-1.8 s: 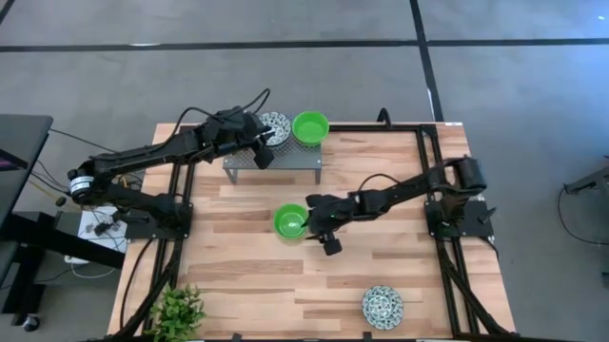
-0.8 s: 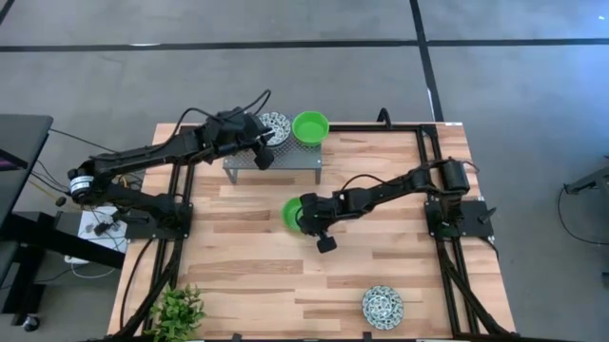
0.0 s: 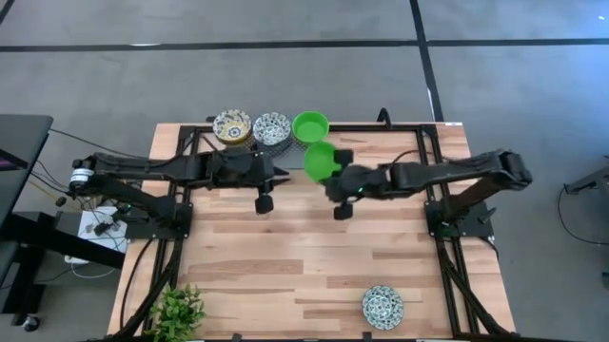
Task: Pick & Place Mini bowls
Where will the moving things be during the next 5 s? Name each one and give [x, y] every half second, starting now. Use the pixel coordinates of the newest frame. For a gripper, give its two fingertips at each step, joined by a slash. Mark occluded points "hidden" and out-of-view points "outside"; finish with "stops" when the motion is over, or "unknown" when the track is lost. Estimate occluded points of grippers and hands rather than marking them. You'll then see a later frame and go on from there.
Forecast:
green plastic bowl: [322, 161] [317, 130] [310, 120] [312, 123] [313, 127] stops
robot's left gripper: [289, 174]/[289, 178] [284, 202]/[284, 206] [281, 214]/[280, 218] [279, 212]/[279, 216] [279, 212]/[279, 216] [279, 212]/[279, 216] [279, 212]/[279, 216] [280, 212]/[279, 216] [284, 211]/[284, 215] stops
robot's right gripper: [319, 182]/[319, 182] [316, 151]/[316, 151] [307, 137]/[307, 137] [309, 140]/[309, 138] [309, 143]/[309, 137] [302, 141]/[302, 131] [325, 175]/[323, 166] [368, 229]/[367, 221] [386, 257]/[385, 249] [383, 286]/[383, 279] [384, 293]/[384, 285]

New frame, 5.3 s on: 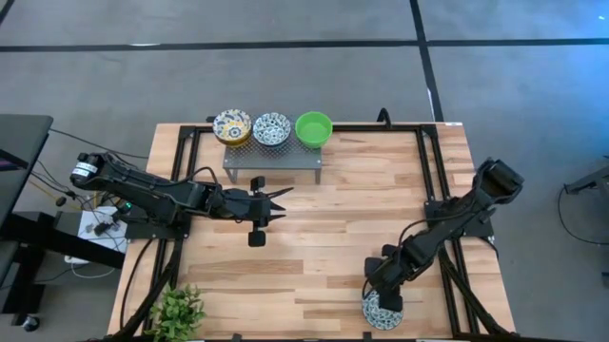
teal and white patterned bowl: [383, 307] [378, 304] [358, 279] [330, 236] [312, 188] [296, 141] [285, 117] [281, 114] [280, 119] [278, 122] [276, 124]
robot's left gripper: [285, 211]/[285, 215] [285, 211]/[285, 215] [276, 235]/[275, 239] [275, 239]/[275, 243] [275, 240]/[274, 245] [275, 234]/[275, 238] stops
robot's right gripper: [383, 292]/[383, 285] [378, 289]/[378, 289] [354, 268]/[354, 267] [327, 223]/[327, 222] [316, 176]/[316, 176] [304, 128]/[304, 128] [289, 101]/[289, 100] [291, 101]/[292, 101] [287, 108]/[287, 108] stops

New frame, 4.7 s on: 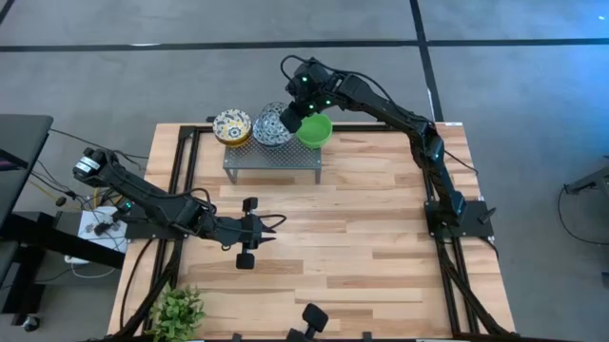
robot's left gripper: [275, 234]/[275, 238] [275, 234]/[275, 238] [275, 234]/[275, 238] [274, 231]/[274, 235] [275, 231]/[275, 235] [275, 231]/[275, 236] [276, 231]/[275, 236] [276, 229]/[276, 233] [246, 196]/[247, 201] [224, 189]/[224, 193] [229, 195]/[228, 200]
robot's right gripper: [286, 112]/[286, 111] [286, 111]/[286, 111] [284, 114]/[285, 114] [281, 114]/[281, 114] [282, 115]/[283, 114] [283, 115]/[284, 113] [281, 114]/[283, 111] [294, 110]/[295, 107] [330, 122]/[331, 118] [356, 155]/[356, 151] [376, 176]/[376, 172]

